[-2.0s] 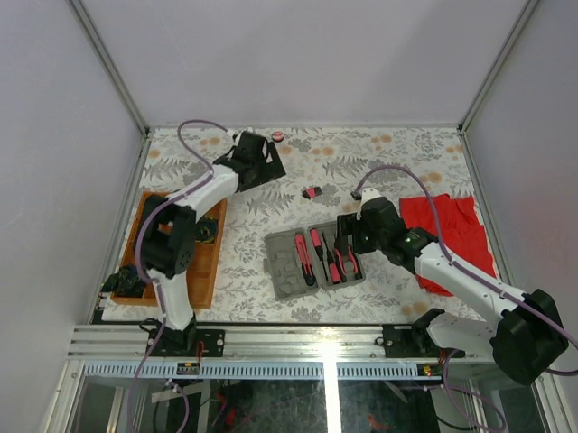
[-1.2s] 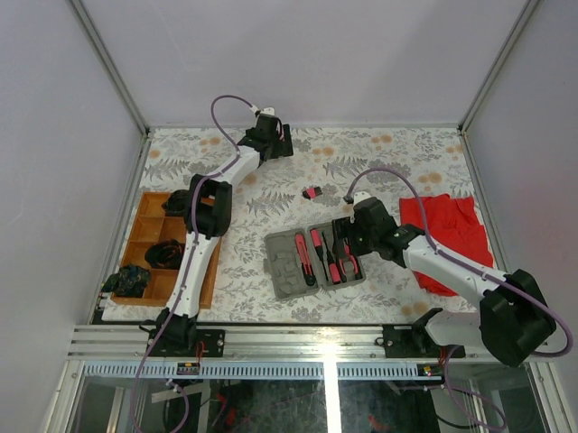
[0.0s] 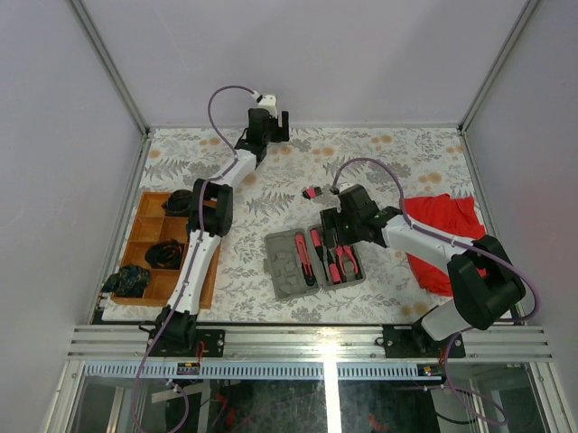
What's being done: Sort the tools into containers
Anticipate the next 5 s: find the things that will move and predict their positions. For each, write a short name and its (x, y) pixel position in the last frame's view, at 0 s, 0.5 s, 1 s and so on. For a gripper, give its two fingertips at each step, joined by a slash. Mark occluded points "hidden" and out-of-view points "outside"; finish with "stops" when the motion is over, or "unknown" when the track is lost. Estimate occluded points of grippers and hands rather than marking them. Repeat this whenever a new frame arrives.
round red-labelled tape roll: hidden hidden hidden (278, 136) (278, 136) (278, 136) (278, 136) (277, 138) (273, 149) (280, 182) (287, 208)
robot's left gripper: (253, 124)/(274, 125) (257, 125)/(277, 123) (256, 123)/(274, 119) (266, 116)/(274, 112) (270, 124)/(271, 123) (266, 125)/(267, 125) (266, 132)/(267, 131) (266, 135)/(266, 134) (265, 146)/(265, 146) (263, 175)/(263, 175) (284, 204)/(284, 204)
robot's right gripper: (325, 242)/(347, 236) (329, 223)/(348, 220) (330, 208)/(348, 207) (330, 212)/(346, 211) (331, 215)/(347, 214) (333, 216)/(348, 215) (335, 218)/(349, 216) (335, 219)/(349, 218) (336, 220)/(350, 219) (338, 219)/(352, 219) (345, 228)/(365, 227)

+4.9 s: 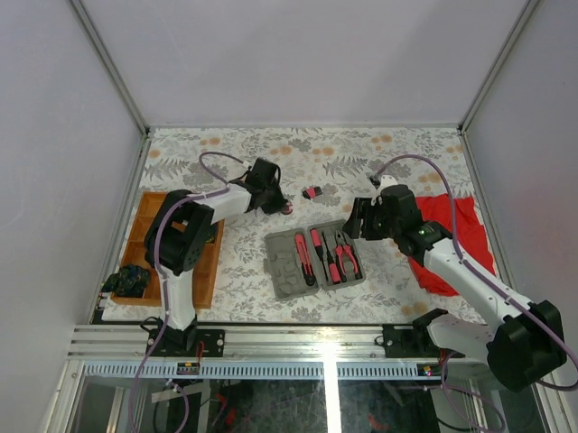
robot's left gripper: (282, 205)/(282, 204) (268, 189)/(269, 188) (234, 212)/(240, 209) (228, 217)/(236, 214) (225, 216)/(234, 213) (226, 217)/(235, 214) (227, 229)/(239, 224) (243, 249)/(256, 244) (257, 256)/(265, 252) (264, 260)/(268, 259) (266, 263)/(269, 261)
robot's right gripper: (344, 228)/(361, 227) (343, 228)/(367, 227) (307, 219)/(331, 215) (277, 216)/(300, 209) (278, 213)/(298, 206) (283, 213)/(294, 208) (290, 205)/(303, 200) (309, 226)/(323, 222) (309, 249)/(322, 246) (293, 265)/(306, 261) (281, 281)/(294, 275)

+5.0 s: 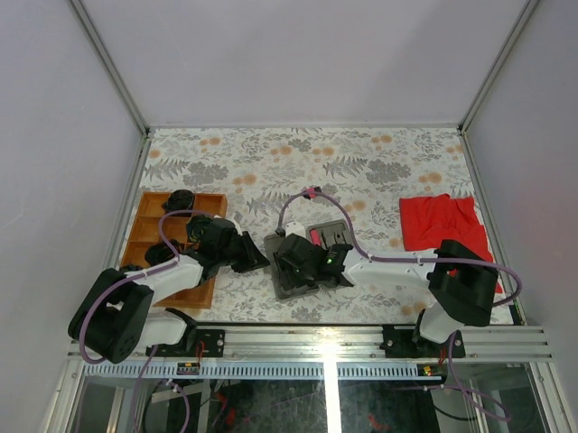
robot's left gripper: (266, 263)/(269, 261) (266, 263)/(269, 261) (267, 263)/(270, 261) (267, 263)/(270, 261) (268, 263)/(271, 261) (268, 262)/(271, 261) (269, 262)/(272, 261) (264, 260)/(276, 254) (267, 281)/(280, 277) (273, 288)/(282, 286) (277, 291)/(281, 290)
robot's right gripper: (281, 281)/(294, 275) (279, 288)/(292, 282) (276, 292)/(294, 283) (282, 283)/(291, 278) (287, 280)/(291, 278) (289, 283)/(293, 281) (291, 286)/(293, 285) (291, 286)/(293, 284) (287, 280)/(292, 278) (291, 282)/(295, 280) (294, 283)/(295, 282)

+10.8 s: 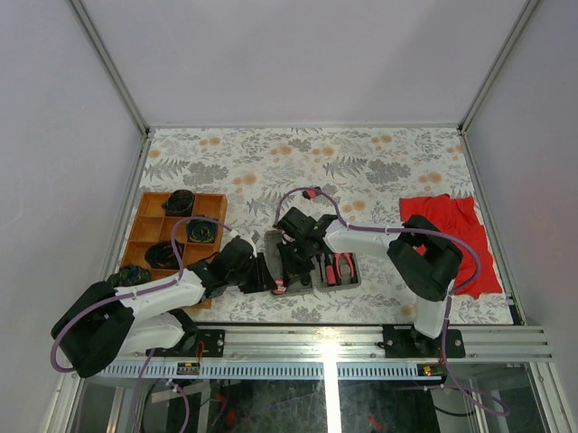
robot's left gripper: (273, 287)/(278, 286) (270, 284)/(278, 283) (271, 281)/(274, 281) (274, 279)/(275, 279) (280, 275)/(281, 275) (277, 276)/(284, 275) (280, 277)/(283, 276) (281, 276)/(282, 276) (276, 269)/(284, 268) (271, 277)/(282, 275) (275, 277)/(282, 276)
robot's right gripper: (289, 289)/(289, 289) (288, 288)/(288, 288) (287, 284)/(287, 284) (286, 281)/(289, 280) (291, 274)/(298, 271) (292, 275)/(294, 273) (291, 277)/(291, 277) (290, 278)/(290, 278) (290, 266)/(292, 265) (293, 271)/(296, 269) (293, 275)/(295, 274)

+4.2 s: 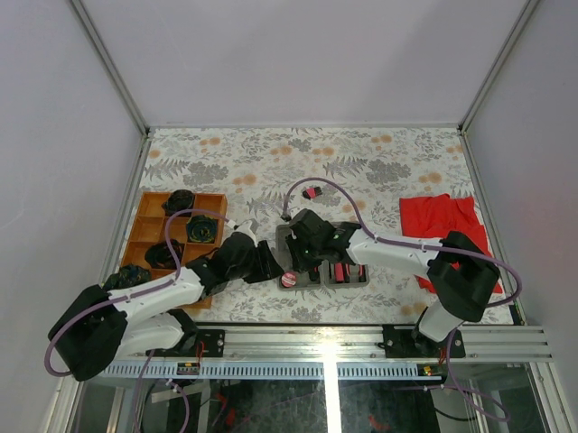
robot's left gripper: (272, 273)/(282, 271) (273, 278)/(282, 276) (277, 277)/(282, 276) (279, 276)/(282, 276) (278, 275)/(281, 275) (270, 264)/(286, 261) (247, 251)/(267, 245) (221, 230)/(242, 221) (219, 229)/(241, 222) (222, 231)/(244, 224) (223, 231)/(245, 224)
robot's right gripper: (294, 268)/(297, 266) (292, 274)/(295, 273) (294, 275)/(294, 274) (294, 275)/(294, 275) (293, 274)/(293, 274) (295, 257)/(302, 254) (316, 229)/(337, 223) (324, 197)/(346, 195) (307, 194)/(330, 183) (302, 195)/(324, 184) (301, 193)/(320, 184)

